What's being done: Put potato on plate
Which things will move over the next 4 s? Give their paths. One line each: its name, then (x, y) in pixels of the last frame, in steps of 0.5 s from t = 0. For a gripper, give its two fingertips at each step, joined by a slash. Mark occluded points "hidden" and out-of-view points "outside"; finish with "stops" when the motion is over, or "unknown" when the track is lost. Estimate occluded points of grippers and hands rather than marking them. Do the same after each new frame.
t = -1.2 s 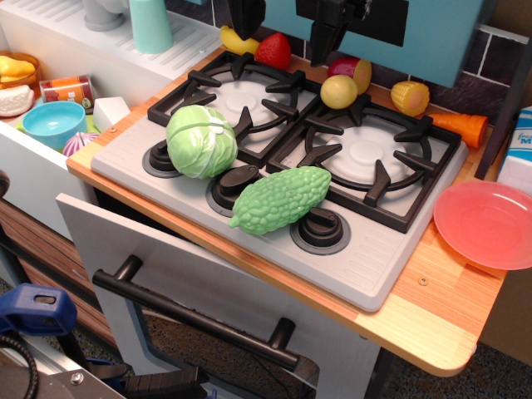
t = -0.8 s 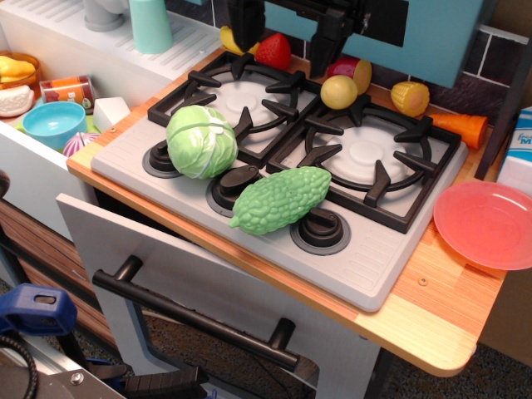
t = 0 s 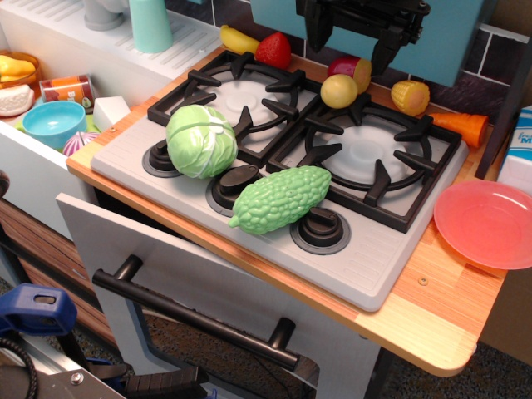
yellow toy potato: (339, 91) (339, 91) (339, 91) (333, 88) (323, 80) (340, 68) (377, 55) (480, 119) (530, 176)
black robot gripper: (316, 52)/(377, 76) (323, 53)/(379, 75) (311, 69)/(364, 91) (301, 82)/(350, 104) (295, 86)/(335, 106) (313, 76)/(354, 95) (347, 59)/(398, 81) (446, 131)/(493, 152) (503, 185)/(530, 206)

